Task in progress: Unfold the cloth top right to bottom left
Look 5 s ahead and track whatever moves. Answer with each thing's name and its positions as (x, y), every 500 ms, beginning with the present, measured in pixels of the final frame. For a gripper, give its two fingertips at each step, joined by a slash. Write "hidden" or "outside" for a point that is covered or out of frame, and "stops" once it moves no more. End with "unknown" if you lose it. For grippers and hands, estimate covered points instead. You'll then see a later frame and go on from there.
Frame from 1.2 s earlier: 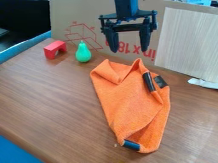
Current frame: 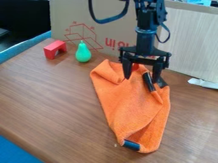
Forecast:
orange cloth: (133, 102) (133, 102) (134, 102) (134, 101) (133, 103) (131, 105) (129, 107) (125, 107) (121, 107) (112, 109) (104, 109)
black robot gripper: (127, 79)/(155, 83) (131, 80)/(158, 84) (135, 80)/(159, 84) (137, 79)/(158, 83) (142, 86)/(155, 88) (145, 92)/(151, 93) (129, 76)/(135, 76) (104, 66)/(110, 65) (72, 67)/(77, 66) (49, 77)/(55, 75) (32, 82)/(37, 80)

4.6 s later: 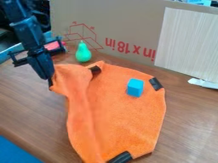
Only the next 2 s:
orange cloth: (110, 110) (102, 109) (95, 109) (90, 109) (87, 110)
black robot gripper: (45, 79)/(51, 77) (29, 83)/(35, 81) (17, 88)/(23, 86) (6, 90)/(18, 90) (0, 87)/(22, 89)

